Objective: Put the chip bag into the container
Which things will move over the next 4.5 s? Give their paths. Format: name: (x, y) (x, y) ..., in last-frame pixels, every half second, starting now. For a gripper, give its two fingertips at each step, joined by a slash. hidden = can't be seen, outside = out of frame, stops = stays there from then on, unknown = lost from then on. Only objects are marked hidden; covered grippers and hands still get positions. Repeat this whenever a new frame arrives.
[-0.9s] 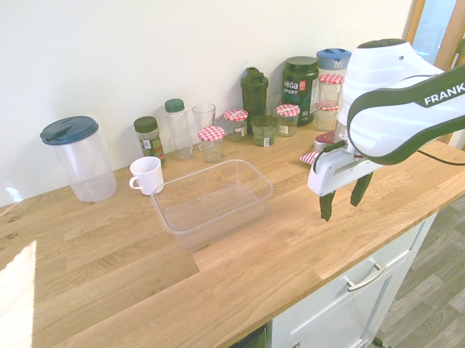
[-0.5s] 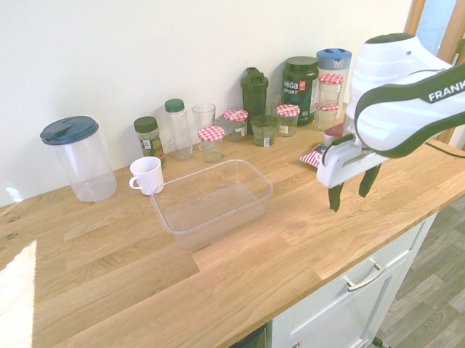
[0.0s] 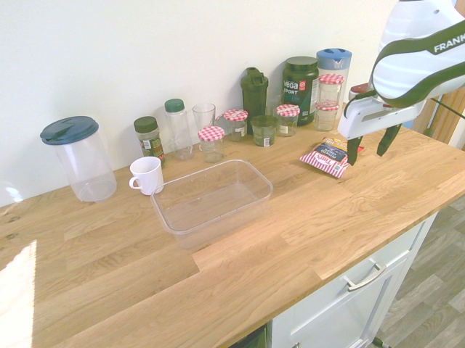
red and white striped chip bag: (331, 156) (331, 156) (331, 156) (330, 156) (330, 153) (326, 148) (301, 155) (261, 172) (225, 188) (227, 194)
robot gripper: (352, 165)/(380, 155) (337, 167)/(363, 159) (327, 171)/(352, 163) (325, 174)/(343, 167) (332, 173)/(339, 169) (329, 165)/(333, 162) (302, 172)/(306, 169) (257, 193)/(261, 190) (217, 212)/(221, 210) (211, 218)/(217, 215)

